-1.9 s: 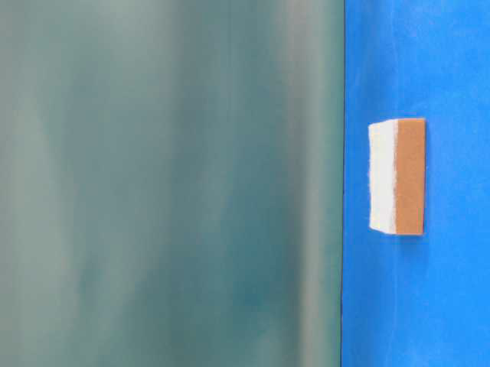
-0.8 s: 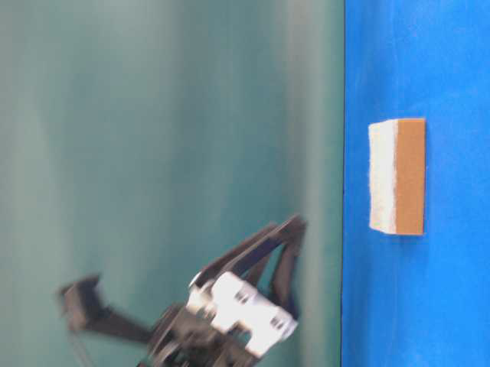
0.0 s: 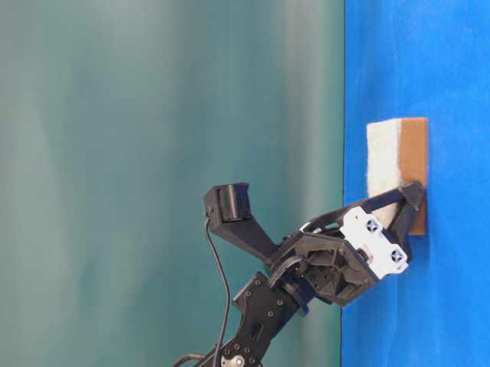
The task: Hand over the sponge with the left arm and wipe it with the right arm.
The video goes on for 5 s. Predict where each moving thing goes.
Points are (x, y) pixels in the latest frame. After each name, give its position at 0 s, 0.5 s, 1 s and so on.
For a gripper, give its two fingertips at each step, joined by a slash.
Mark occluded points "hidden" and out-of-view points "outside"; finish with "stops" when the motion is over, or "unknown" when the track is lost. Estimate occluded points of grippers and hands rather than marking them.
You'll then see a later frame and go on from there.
orange and white sponge: (397, 176) (393, 181) (350, 178) (308, 174) (309, 175) (313, 178) (313, 182) (299, 171) (294, 160) (431, 153) (463, 151)
left gripper: (422, 188)/(403, 191) (411, 196)/(403, 196) (372, 196)/(364, 196) (333, 197)/(325, 195) (335, 198)/(327, 197) (335, 199)/(328, 198) (336, 201)/(328, 200) (302, 205)/(293, 210) (269, 282)/(257, 275) (263, 303)/(249, 293) (263, 304)/(249, 293)
right gripper: outside outside outside outside (208, 70)/(198, 78) (308, 145)/(279, 145) (330, 166)/(311, 167) (314, 155)/(303, 158) (312, 143)/(301, 147) (441, 138)/(426, 139) (474, 140)/(460, 140)

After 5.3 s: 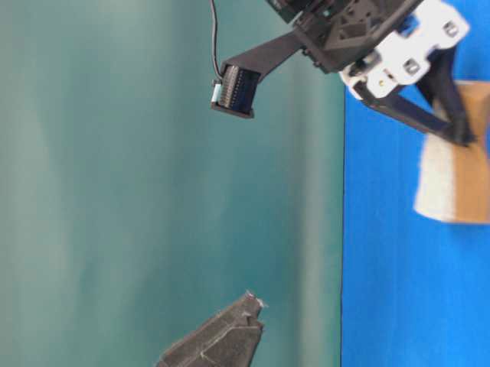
orange and white sponge: (458, 151) (416, 144) (476, 164) hidden (437, 144) hidden hidden hidden (466, 144) stops
right gripper: (472, 141)/(459, 141) (429, 135)/(419, 136) (488, 141)/(488, 141) (488, 130)/(488, 132) (451, 135)/(440, 136) (471, 121)/(465, 122) (488, 107)/(488, 110) (488, 123)/(485, 125) (484, 133)/(467, 132) (488, 132)/(459, 130) (438, 125)/(408, 126)

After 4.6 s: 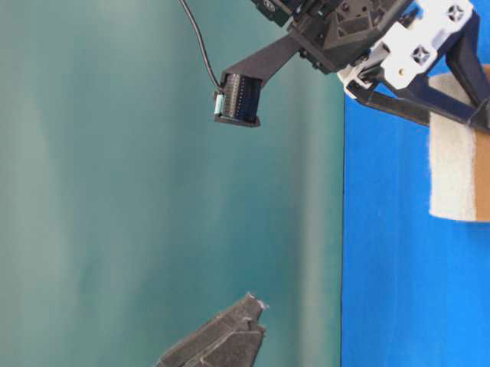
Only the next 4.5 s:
left gripper: (263, 306)/(250, 294) (263, 306)/(250, 294) (263, 306)/(250, 294) (260, 309)/(246, 298) (254, 313)/(240, 303) outside outside outside outside outside
right gripper: (488, 130)/(458, 129) (428, 124)/(398, 125) (351, 111)/(327, 118) (283, 93)/(266, 106) (273, 87)/(258, 102) outside outside outside outside outside

